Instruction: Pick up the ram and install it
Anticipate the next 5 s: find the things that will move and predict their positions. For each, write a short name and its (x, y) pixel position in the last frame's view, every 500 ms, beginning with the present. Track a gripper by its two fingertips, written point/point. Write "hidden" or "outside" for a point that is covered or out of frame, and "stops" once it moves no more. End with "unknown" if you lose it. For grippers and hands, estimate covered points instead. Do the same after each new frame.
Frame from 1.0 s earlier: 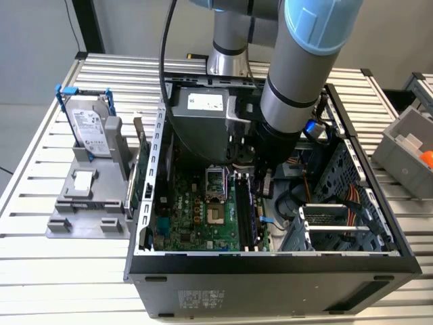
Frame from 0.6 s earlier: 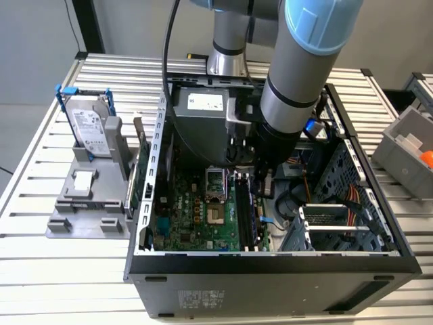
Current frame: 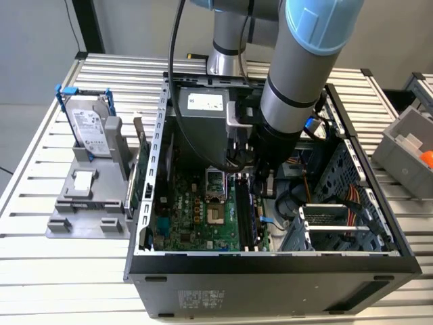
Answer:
robot gripper: (254, 194)/(259, 194) (254, 194)/(259, 194) (254, 195)/(259, 195) (254, 195)/(259, 195) (254, 198)/(258, 198) (253, 201)/(258, 201) (253, 203)/(257, 203) (253, 203)/(258, 203) (254, 198)/(259, 198) (255, 194)/(260, 194) (256, 190)/(260, 190)

